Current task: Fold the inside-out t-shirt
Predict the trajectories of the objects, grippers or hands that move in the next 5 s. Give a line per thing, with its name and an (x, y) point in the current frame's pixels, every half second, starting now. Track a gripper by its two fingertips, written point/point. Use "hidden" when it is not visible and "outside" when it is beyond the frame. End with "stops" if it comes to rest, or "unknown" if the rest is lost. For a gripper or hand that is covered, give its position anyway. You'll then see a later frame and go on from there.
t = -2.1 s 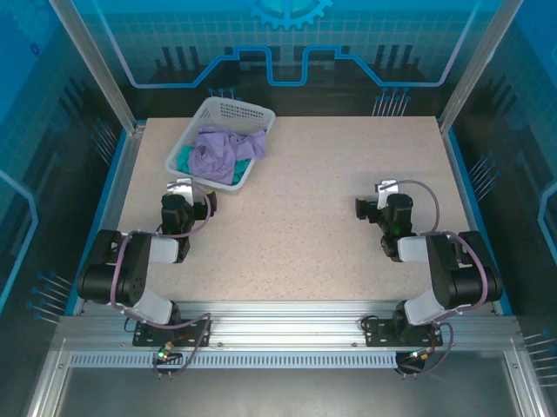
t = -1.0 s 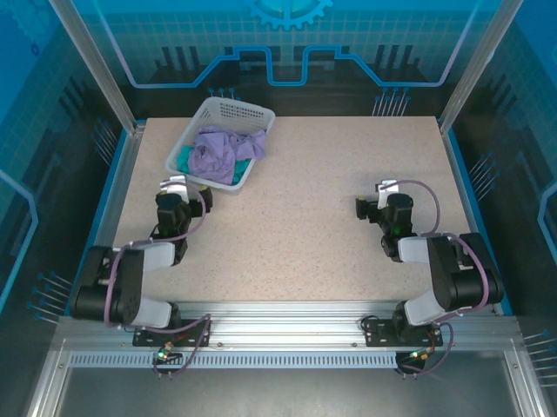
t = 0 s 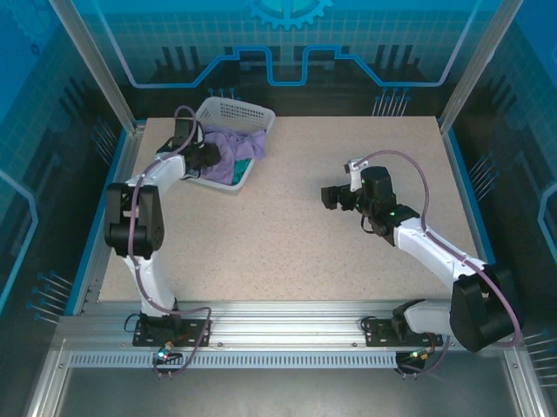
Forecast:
purple t-shirt: (222, 152) (226, 133) (281, 141) (312, 166) (312, 186) (312, 186) (312, 186) (312, 186) (312, 186) (312, 186) (307, 169)
white plastic basket: (221, 144) (221, 144) (221, 144) (221, 144) (221, 144) (214, 145) (175, 149) (151, 146) stops
teal garment: (211, 165) (211, 165) (211, 165) (211, 165) (211, 165) (206, 167) (172, 171) (149, 166) stops
robot's left gripper: (205, 159)/(215, 156) (195, 96)/(199, 95) (311, 77)/(315, 79) (326, 106)/(343, 111) (241, 146)/(268, 145) (249, 154)/(260, 156) (211, 157)/(215, 158) (179, 147)/(196, 150) (247, 158)/(264, 158) (264, 173)/(271, 172) (264, 174)/(264, 174)
robot's right gripper: (327, 189)/(356, 183) (328, 193)/(357, 187) (363, 169)/(396, 169) (383, 173)/(417, 177) (320, 191)/(349, 186) (317, 190)/(346, 184) (318, 190)/(347, 184) (340, 187)/(367, 184) (337, 196)/(351, 195) (336, 198)/(342, 198) (350, 176)/(351, 176)

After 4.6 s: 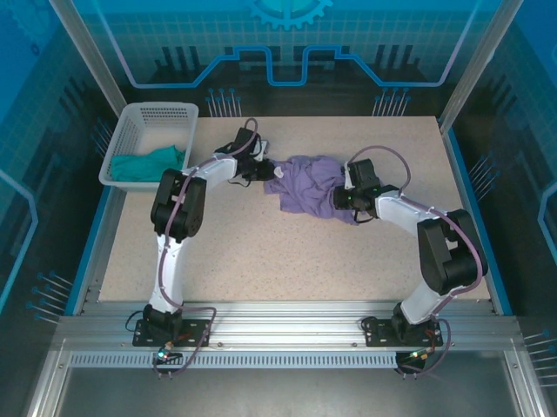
purple t-shirt: (312, 186) (306, 165) (302, 162) (299, 189) (296, 215) (294, 221) (294, 197) (305, 171) (303, 181) (300, 193) (302, 193)
robot's left gripper: (267, 175)/(272, 175) (254, 161)/(254, 161) (170, 84)/(170, 84) (228, 153)/(229, 153) (232, 164)/(232, 163) (232, 165)/(232, 165) (225, 149)/(225, 149) (213, 134)/(213, 134) (251, 150)/(251, 150) (245, 151)/(245, 151) (244, 152)/(244, 152)
robot's right gripper: (337, 197)/(341, 197) (361, 157)/(361, 157) (421, 107)/(423, 107) (367, 137)/(380, 137) (276, 221)/(293, 205) (297, 238)/(302, 233) (344, 164)/(344, 163) (401, 60)/(401, 60) (325, 158)/(343, 154) (262, 259)/(273, 247) (250, 258)/(258, 249)

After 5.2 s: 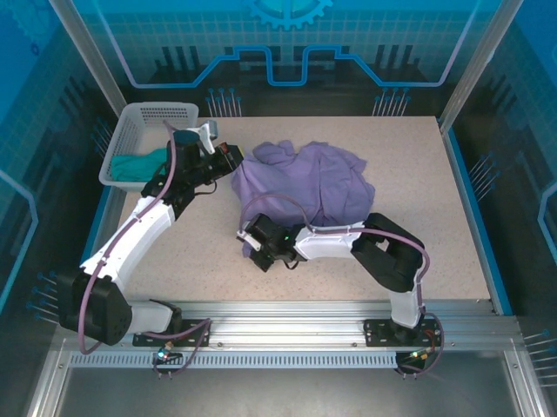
purple t-shirt: (302, 193) (301, 190) (301, 190) (301, 193) (302, 193) (303, 193) (305, 191) (305, 191) (311, 152) (283, 162) (285, 130)
robot's left gripper: (242, 152)/(242, 152) (215, 150)/(215, 150) (222, 171)/(222, 171) (225, 198)/(231, 195) (208, 218)/(225, 211) (215, 229)/(228, 223) (219, 226)/(232, 220) (234, 222)/(236, 222) (171, 127)/(171, 127) (145, 92)/(145, 92) (164, 24)/(164, 24)
robot's right gripper: (257, 253)/(257, 253) (303, 188)/(303, 188) (341, 171)/(341, 171) (325, 187)/(325, 187) (340, 180)/(340, 180) (341, 173)/(341, 173) (357, 173)/(357, 173) (356, 175)/(356, 175) (394, 111)/(395, 111) (427, 97)/(427, 97) (404, 43)/(404, 43)

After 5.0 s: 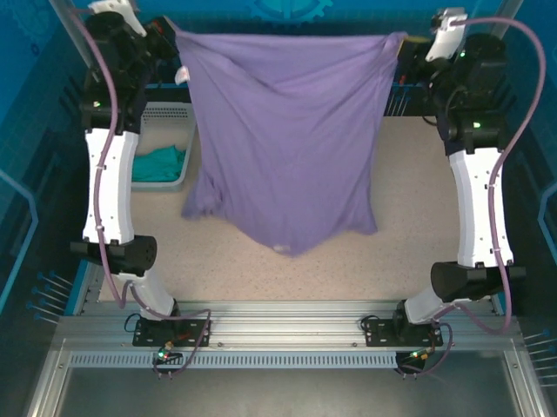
purple t-shirt: (285, 130) (290, 155) (295, 180) (295, 187) (294, 189) (296, 189) (297, 190) (298, 191) (290, 192) (281, 187) (280, 178)
robot's left gripper: (163, 23)/(164, 22) (149, 107)/(150, 107) (220, 242)/(223, 241) (257, 228)/(276, 237) (302, 235)/(309, 242) (301, 215)/(301, 216) (299, 195)/(299, 195) (295, 191)/(295, 191) (301, 175)/(301, 175) (296, 149)/(296, 150) (231, 120)/(231, 120)
robot's right gripper: (405, 41)/(405, 41) (418, 81)/(418, 81) (365, 201)/(365, 201) (363, 193)/(363, 193) (364, 190)/(364, 190) (352, 197)/(377, 193) (290, 247)/(304, 230) (286, 209)/(302, 196) (284, 190)/(302, 178) (285, 191)/(298, 182) (300, 200)/(300, 200)

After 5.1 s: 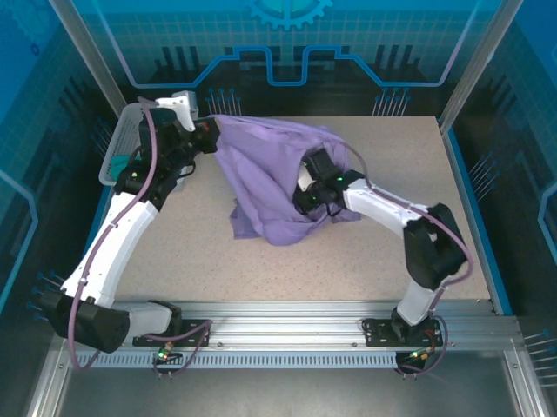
purple t-shirt: (280, 176) (266, 198) (290, 194) (299, 199) (301, 204) (304, 203) (307, 202) (308, 193) (310, 184) (308, 174) (298, 166)
robot's left gripper: (215, 122)/(216, 122) (208, 129)/(208, 129) (212, 161)/(213, 161) (246, 182)/(264, 181) (291, 177)/(293, 177) (246, 163)/(246, 163) (245, 194)/(261, 191) (287, 219)/(298, 221) (287, 186)/(287, 186) (267, 112)/(268, 112) (274, 114)/(274, 114)
robot's right gripper: (300, 197)/(300, 197) (286, 194)/(286, 194) (317, 150)/(317, 150) (313, 161)/(313, 161) (314, 154)/(314, 154) (342, 136)/(343, 136) (328, 164)/(328, 164) (329, 162)/(329, 162) (340, 128)/(340, 128) (318, 102)/(318, 102) (322, 77)/(322, 77)

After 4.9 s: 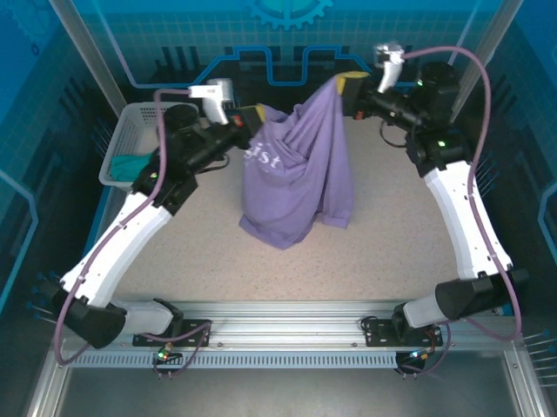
purple t-shirt: (298, 167) (297, 162) (301, 179) (301, 184) (305, 186) (305, 198) (305, 199) (317, 171) (326, 213) stops
robot's left gripper: (261, 108)/(261, 108) (214, 125)/(214, 125) (240, 172)/(247, 171) (258, 175)/(279, 182) (283, 173)/(283, 173) (281, 173)/(281, 173) (277, 173)/(278, 173) (258, 115)/(259, 115) (283, 153)/(283, 153) (281, 162)/(281, 162) (280, 165)/(281, 165)
robot's right gripper: (340, 79)/(340, 79) (352, 75)/(353, 75) (300, 106)/(300, 106) (297, 116)/(297, 116) (299, 116)/(299, 116) (317, 173)/(330, 167) (307, 193)/(308, 192) (356, 106)/(356, 106) (332, 178)/(335, 177) (309, 179)/(320, 165) (294, 177)/(298, 170)

